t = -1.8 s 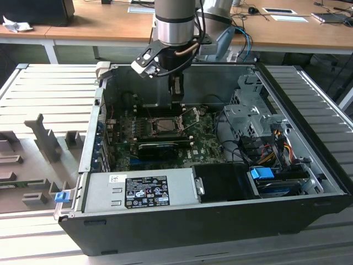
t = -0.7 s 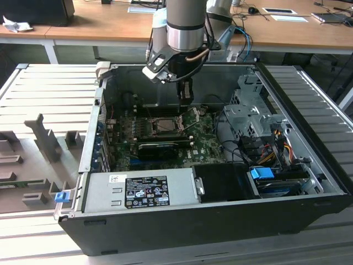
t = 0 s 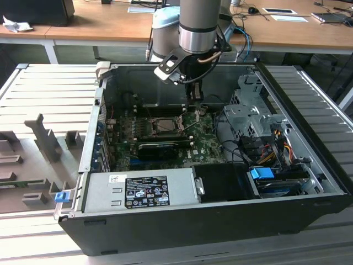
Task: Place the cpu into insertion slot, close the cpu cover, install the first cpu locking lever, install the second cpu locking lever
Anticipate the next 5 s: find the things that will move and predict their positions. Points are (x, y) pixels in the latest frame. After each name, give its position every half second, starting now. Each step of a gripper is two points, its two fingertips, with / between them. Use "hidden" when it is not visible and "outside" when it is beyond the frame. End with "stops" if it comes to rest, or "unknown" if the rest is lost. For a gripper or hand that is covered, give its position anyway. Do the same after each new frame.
metal CPU cover frame: (189, 119) (189, 119) (189, 119) (189, 119) (189, 119) (187, 118) (185, 118) (184, 117) (182, 117) (181, 117) (179, 116)
gripper: (193, 115)/(193, 115) (197, 115)/(197, 115) (200, 116)/(200, 116) (206, 115)/(206, 115) (206, 117)/(206, 117) (204, 117)/(204, 117) (201, 116)/(201, 116) (195, 117)/(195, 116) (192, 117)/(192, 117) (189, 118)/(189, 118) (185, 119)/(185, 118)

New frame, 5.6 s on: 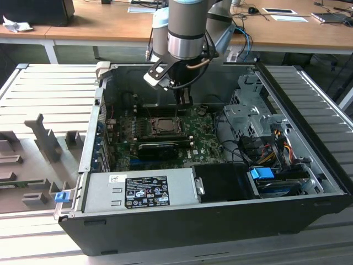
metal CPU cover frame: (178, 116) (175, 116) (172, 117) (171, 117) (170, 118) (169, 118) (169, 119) (167, 122) (166, 125) stops
gripper: (182, 120)/(182, 120) (179, 121)/(179, 121) (171, 122)/(171, 122) (169, 122)/(169, 122) (168, 122)/(168, 122) (167, 122)/(167, 122) (167, 122)/(167, 122) (167, 118)/(167, 118) (167, 114)/(167, 114) stops

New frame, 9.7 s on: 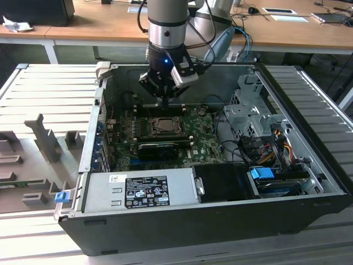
gripper: (167, 113)/(167, 113) (167, 113)/(166, 113) (166, 114)/(166, 114) (161, 114)/(161, 114) (157, 114)/(157, 114) (146, 115)/(146, 115) (141, 114)/(141, 114) (140, 111)/(140, 111) (140, 109)/(140, 109) (145, 108)/(145, 108) (152, 108)/(152, 108)

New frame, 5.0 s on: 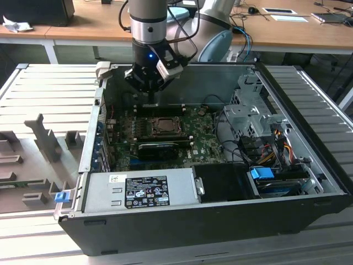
metal CPU locking lever: (154, 110) (158, 112) (163, 113) stops
gripper: (152, 108)/(152, 108) (157, 108)/(157, 108) (160, 107)/(160, 107) (161, 110)/(161, 110) (162, 110)/(162, 110) (163, 112)/(163, 112) (164, 113)/(164, 113) (165, 114)/(165, 114) (166, 114)/(166, 114) stops

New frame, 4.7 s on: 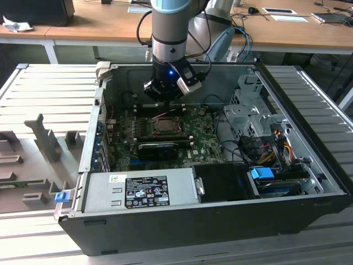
gripper: (168, 115)/(168, 115) (170, 115)/(169, 115) (170, 116)/(170, 116) (171, 117)/(171, 117) (172, 118)/(172, 118) (172, 119)/(172, 119) (173, 120)/(172, 120) (173, 121)/(173, 121) (173, 121)/(173, 121) stops

